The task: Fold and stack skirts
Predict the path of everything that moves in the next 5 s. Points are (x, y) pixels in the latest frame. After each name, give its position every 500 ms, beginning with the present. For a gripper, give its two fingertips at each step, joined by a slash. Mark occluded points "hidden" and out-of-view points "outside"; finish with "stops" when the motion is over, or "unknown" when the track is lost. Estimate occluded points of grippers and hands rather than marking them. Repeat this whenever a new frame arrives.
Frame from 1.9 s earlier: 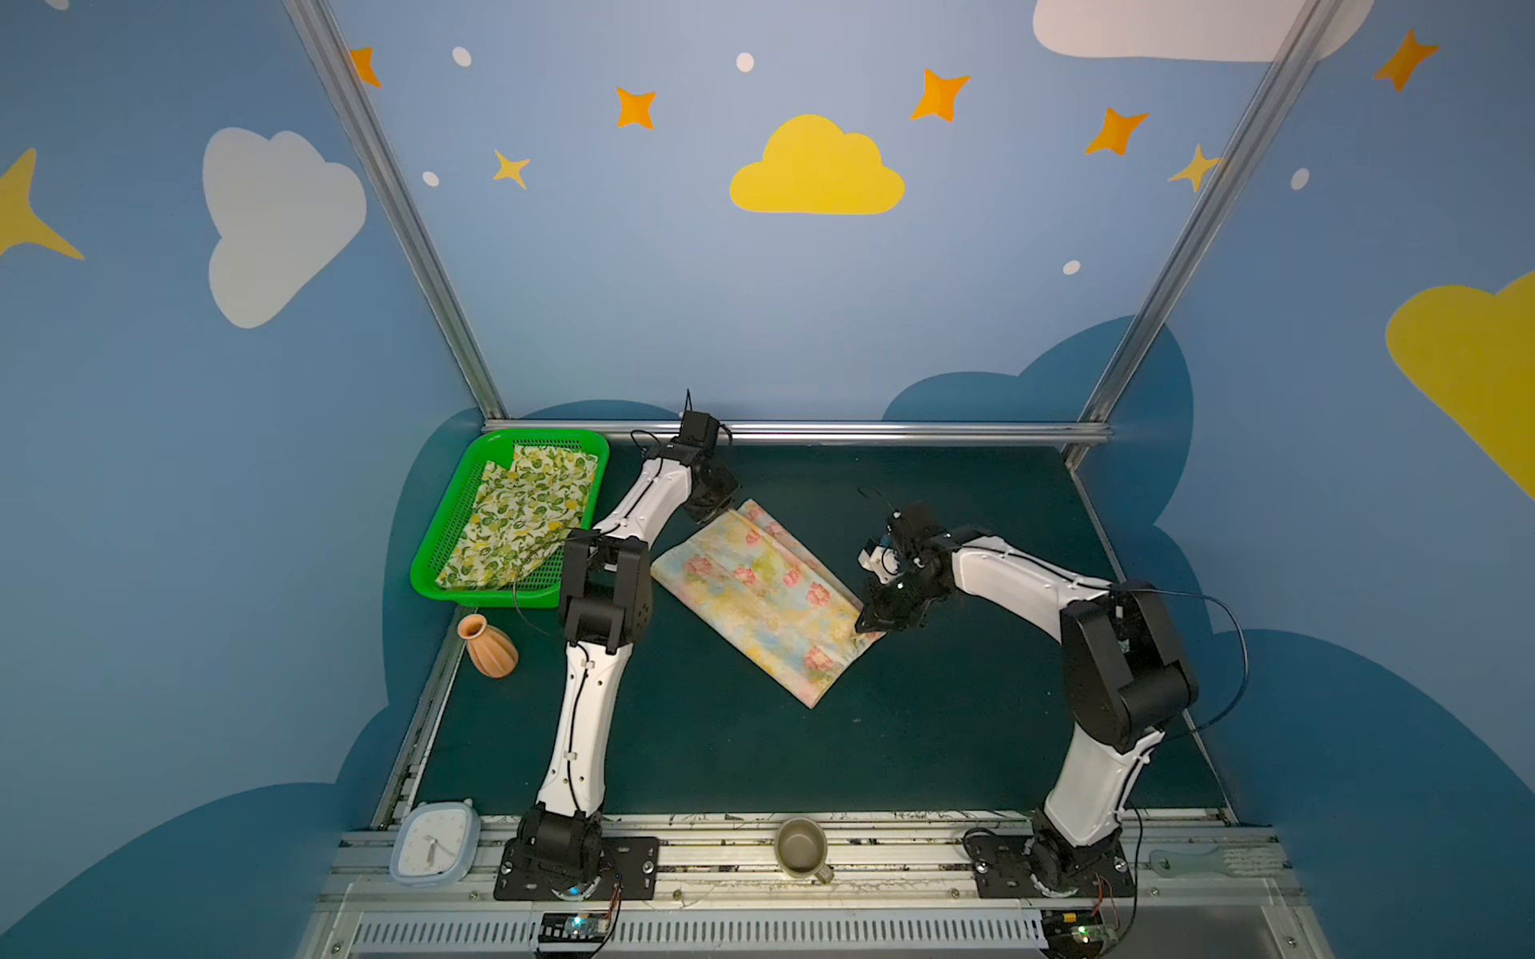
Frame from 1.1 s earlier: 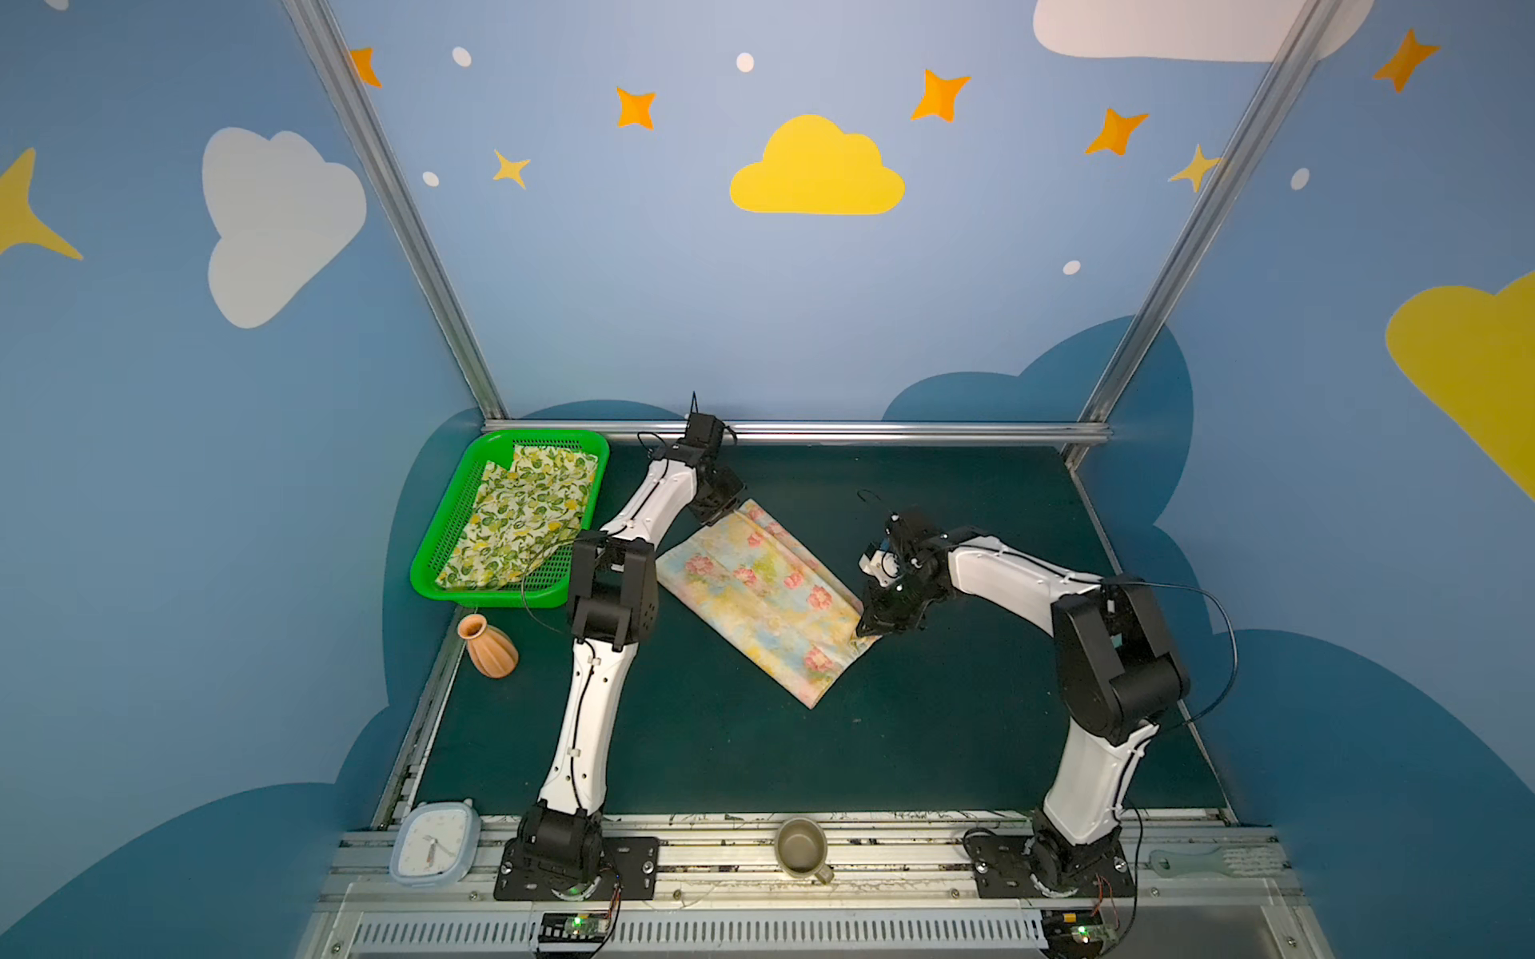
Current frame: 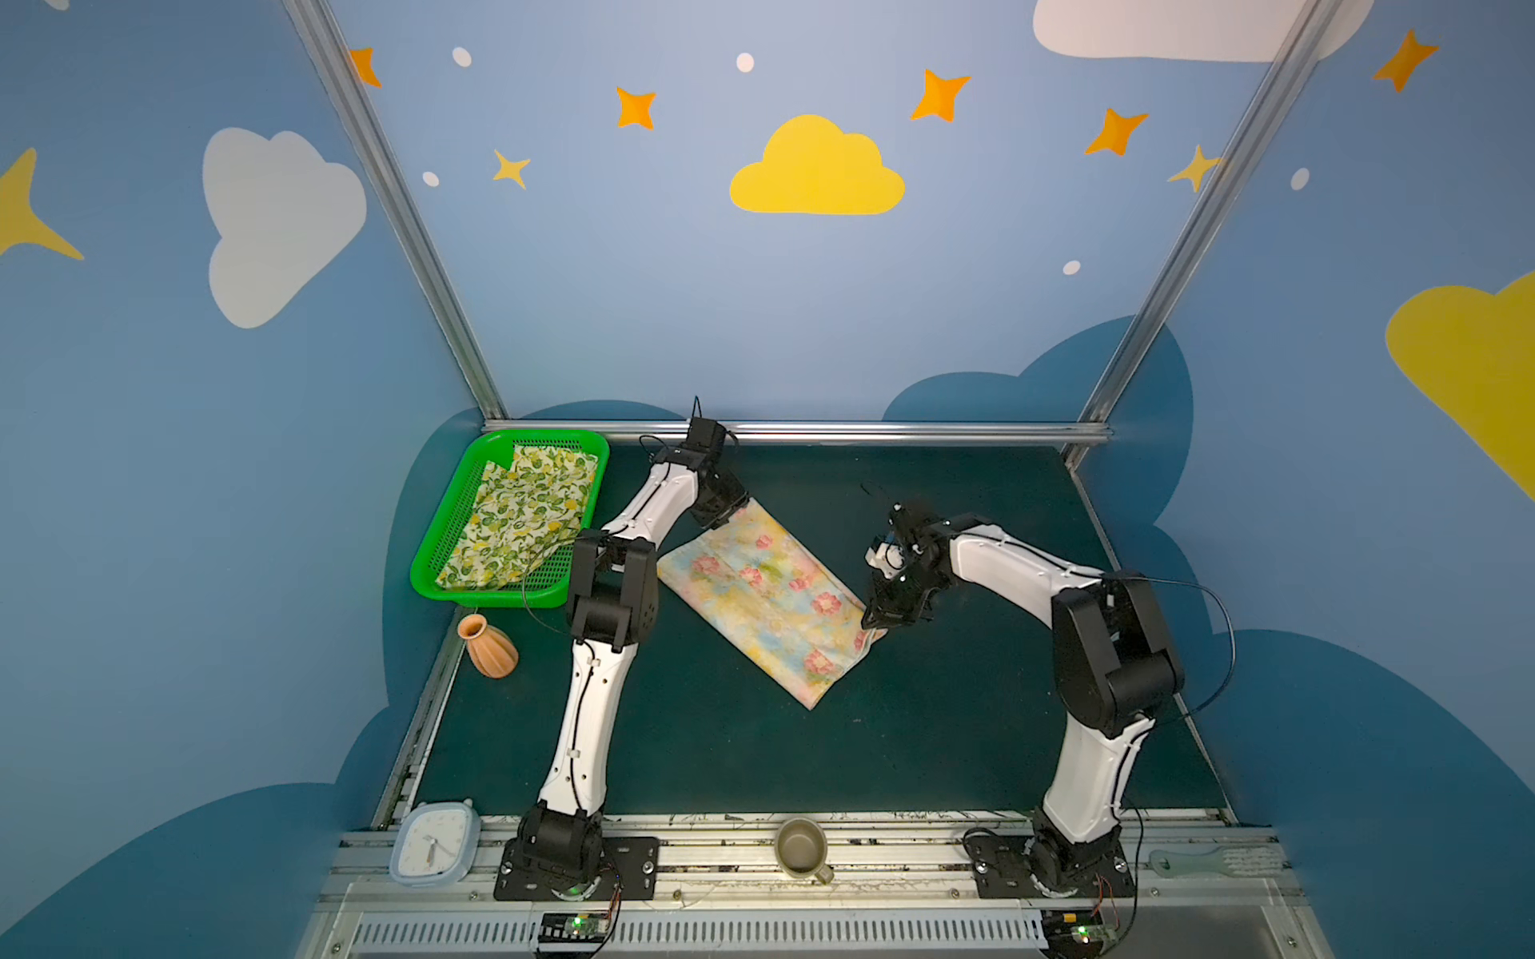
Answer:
robot's right gripper: (864, 625)/(870, 626) (867, 618)/(869, 618) (870, 608)/(873, 608) (866, 601)/(869, 601) (867, 608)/(881, 608) (871, 598)/(888, 598) (873, 601)/(888, 601) (873, 604)/(888, 604) (873, 606)/(886, 606) (867, 612)/(880, 612) (868, 622)/(872, 621)

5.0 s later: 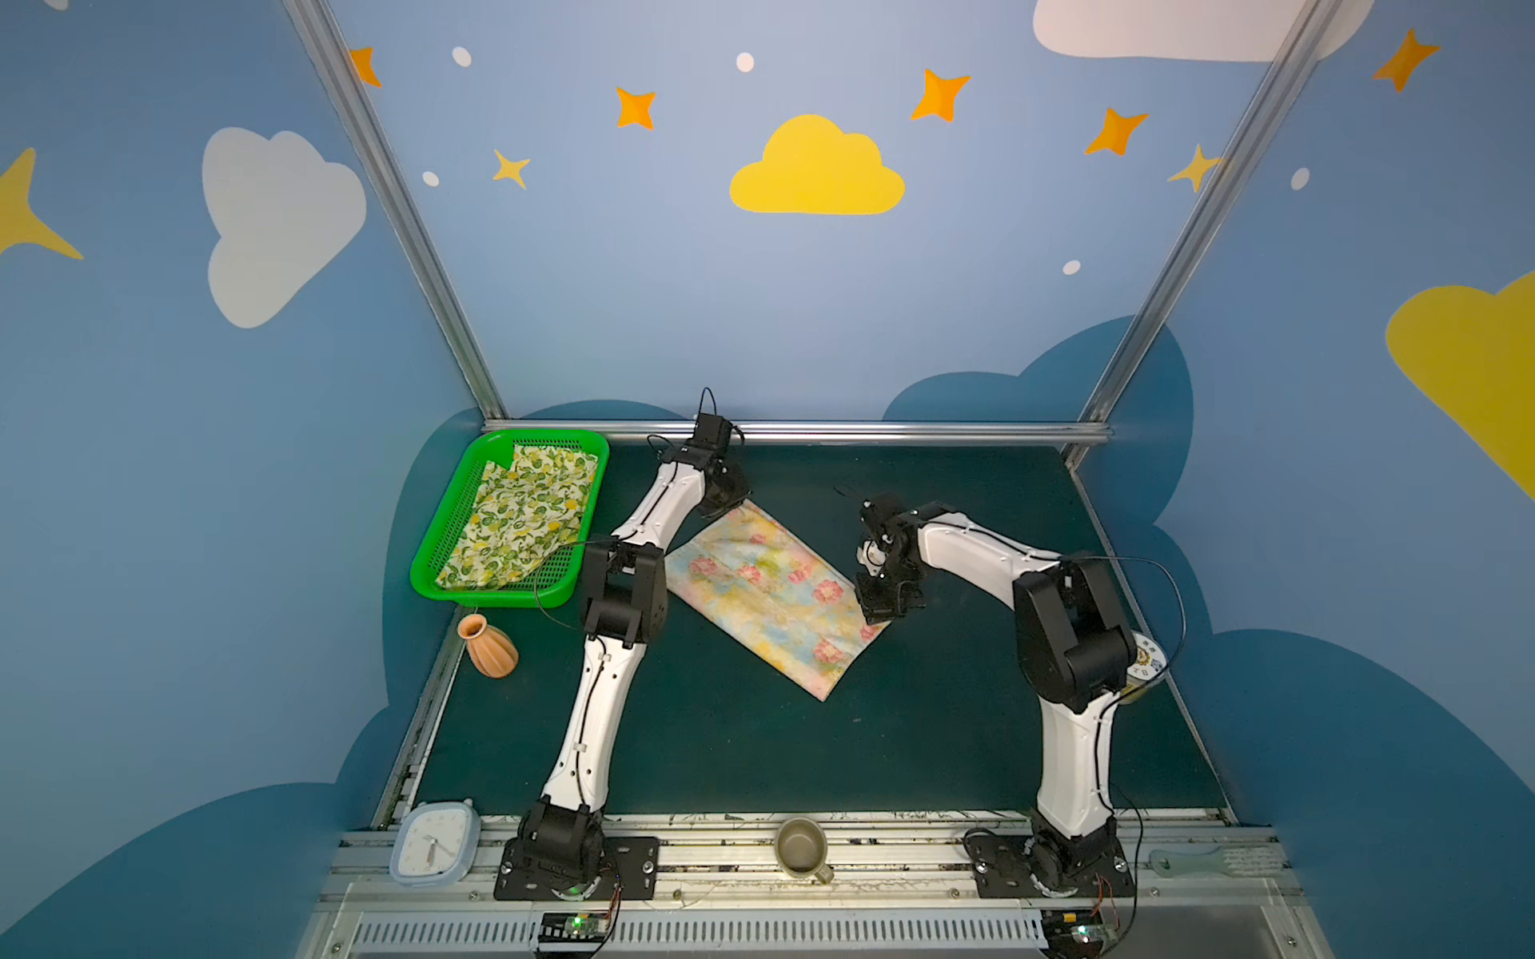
robot's left gripper: (736, 501)/(736, 500) (724, 499)/(745, 484) (721, 521)/(743, 503) (722, 598)/(745, 582) (728, 607)/(749, 591) (742, 641)/(765, 625) (697, 619)/(720, 601) (692, 656)/(714, 637) (697, 681)/(719, 660) (684, 631)/(707, 610) (682, 643)/(703, 624)
robot's right gripper: (868, 622)/(872, 621) (868, 617)/(872, 617) (855, 615)/(864, 614) (839, 641)/(844, 641) (843, 619)/(847, 620) (854, 590)/(858, 590) (850, 602)/(856, 602) (854, 642)/(858, 642) (861, 641)/(865, 641) (871, 659)/(875, 659) (871, 651)/(873, 651)

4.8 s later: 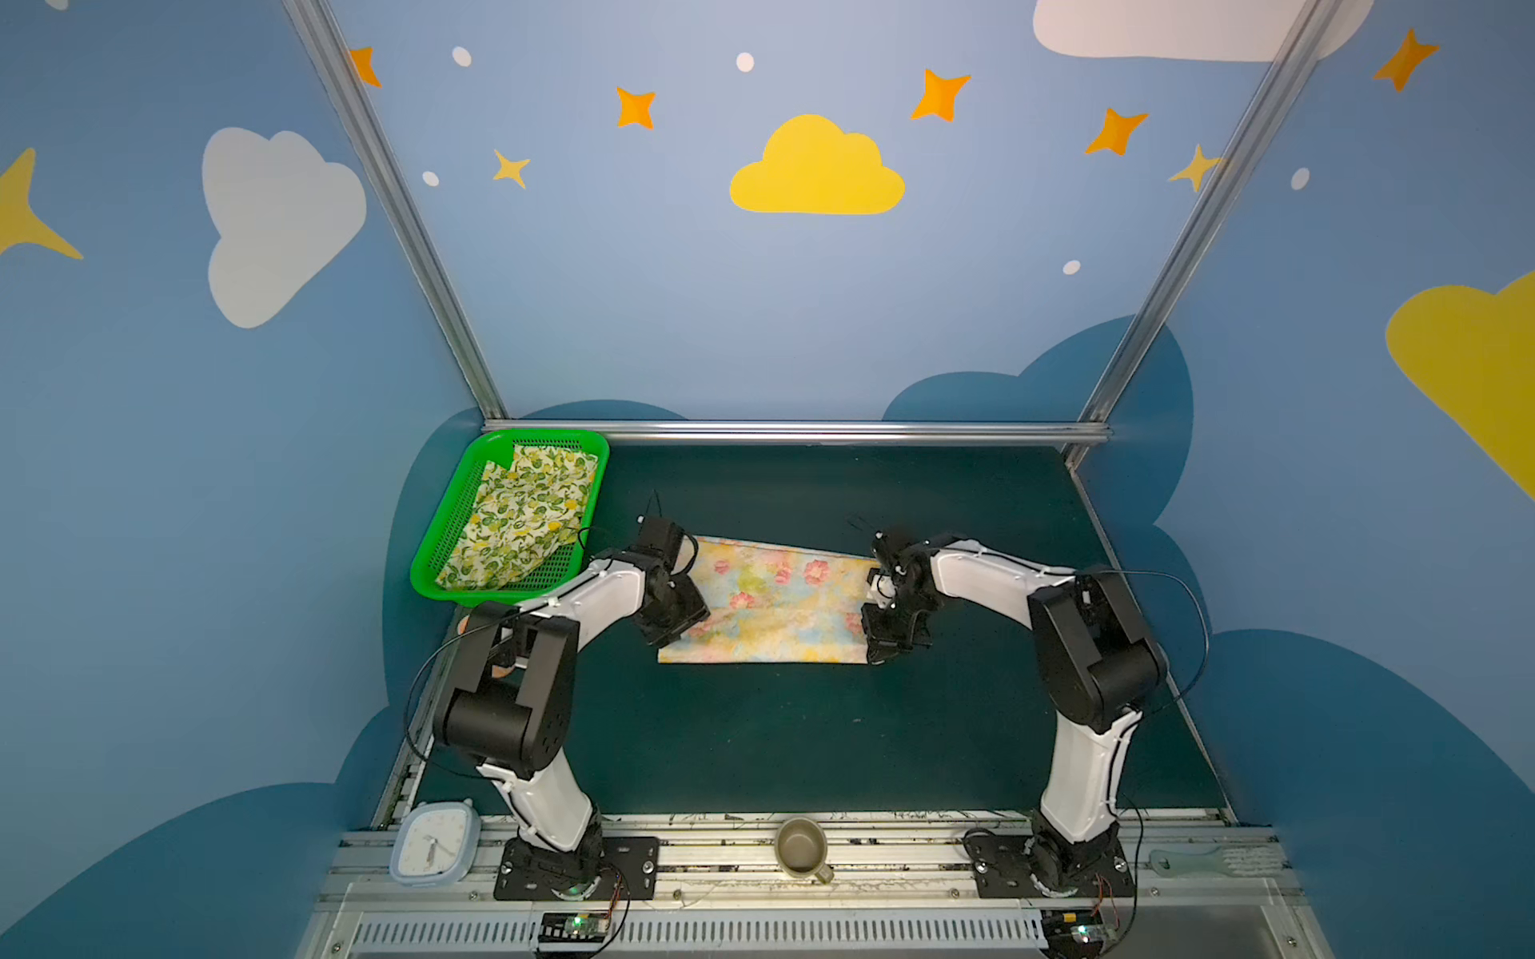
robot's left gripper: (682, 637)/(704, 618) (683, 654)/(706, 635) (723, 602)/(748, 585) (811, 591)/(835, 579) (817, 602)/(840, 590) (817, 603)/(840, 591) (817, 604)/(840, 591) (817, 604)/(839, 591) (818, 603)/(840, 590) (800, 604)/(821, 590) (737, 623)/(758, 606)
robot's right gripper: (871, 659)/(874, 659) (872, 643)/(876, 643) (904, 580)/(917, 589) (886, 584)/(901, 598) (860, 592)/(874, 604) (858, 594)/(871, 605) (843, 596)/(854, 605) (841, 595)/(849, 603) (833, 598)/(835, 600) (838, 603)/(839, 603) (869, 606)/(869, 606)

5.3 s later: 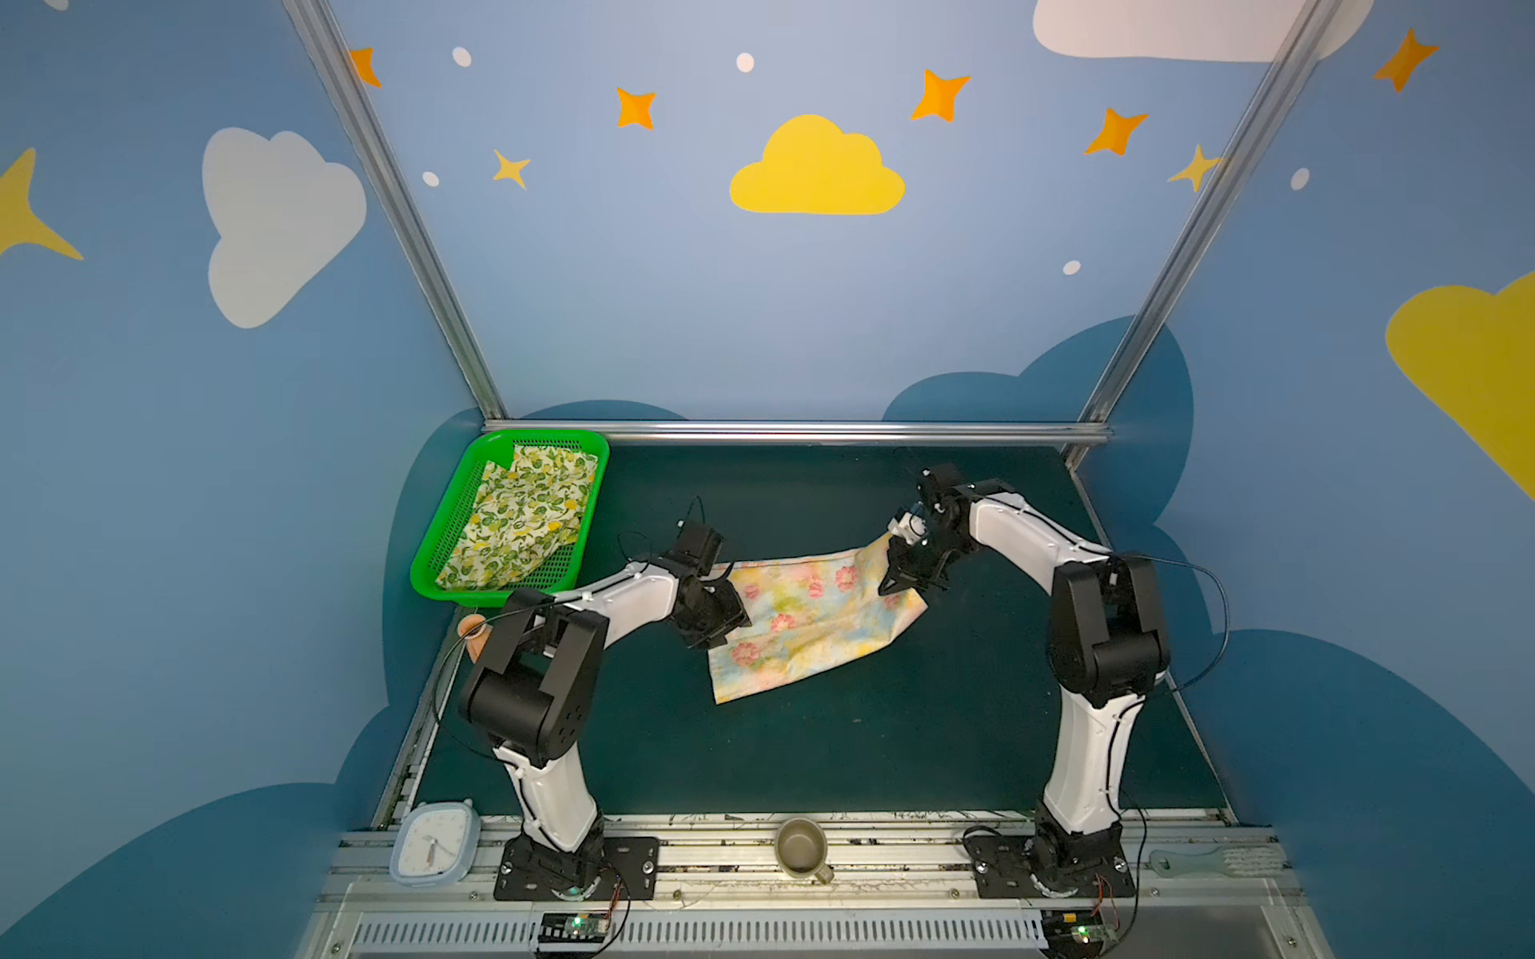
pastel floral skirt: (811, 616) (820, 618) (829, 620) (837, 620) (837, 620) (840, 620) (860, 619) (875, 622) (875, 629) stops
robot's left gripper: (728, 641)/(749, 623) (751, 654)/(771, 636) (786, 646)/(803, 628) (805, 643)/(822, 624) (798, 644)/(815, 625) (773, 646)/(791, 632) (818, 660)/(834, 647) (852, 667)/(864, 652) (862, 667)/(874, 652) (852, 672)/(866, 657) (813, 673)/(830, 661)
robot's right gripper: (881, 592)/(882, 592) (888, 586)/(888, 586) (872, 593)/(872, 593) (863, 588)/(864, 588) (867, 598)/(868, 598) (877, 594)/(878, 594) (886, 579)/(886, 579) (884, 599)/(885, 599) (869, 616)/(870, 616) stops

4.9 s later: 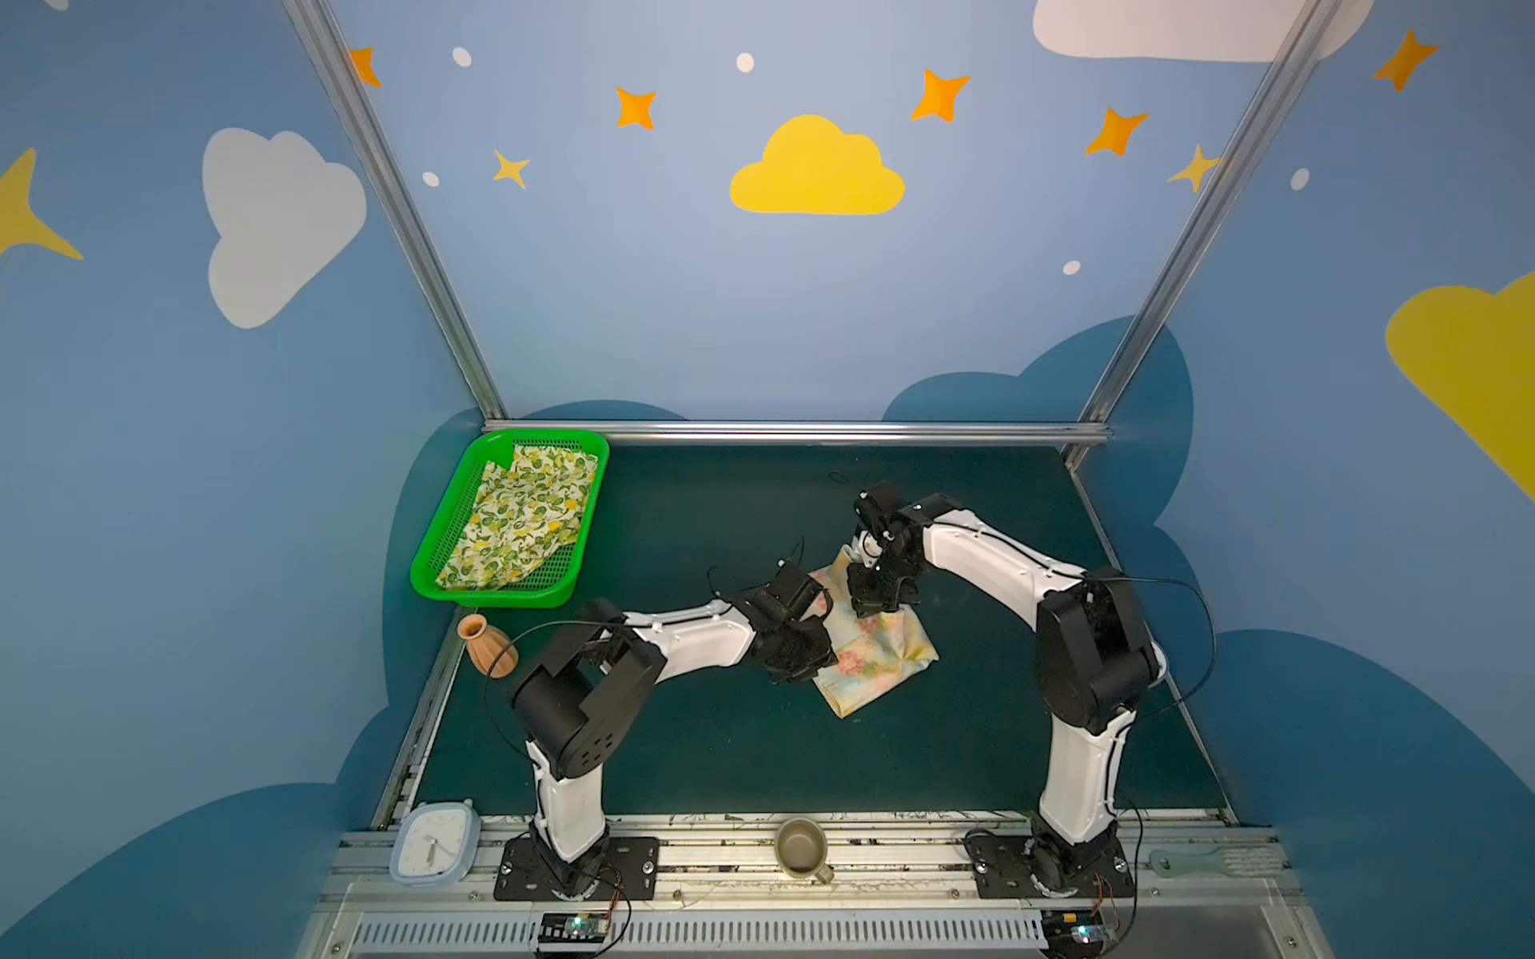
robot's right gripper: (859, 615)/(859, 615) (860, 609)/(860, 609) (843, 620)/(843, 620) (834, 631)/(835, 631) (832, 635)/(832, 636) (832, 637)/(833, 638) (836, 634)/(837, 634) stops

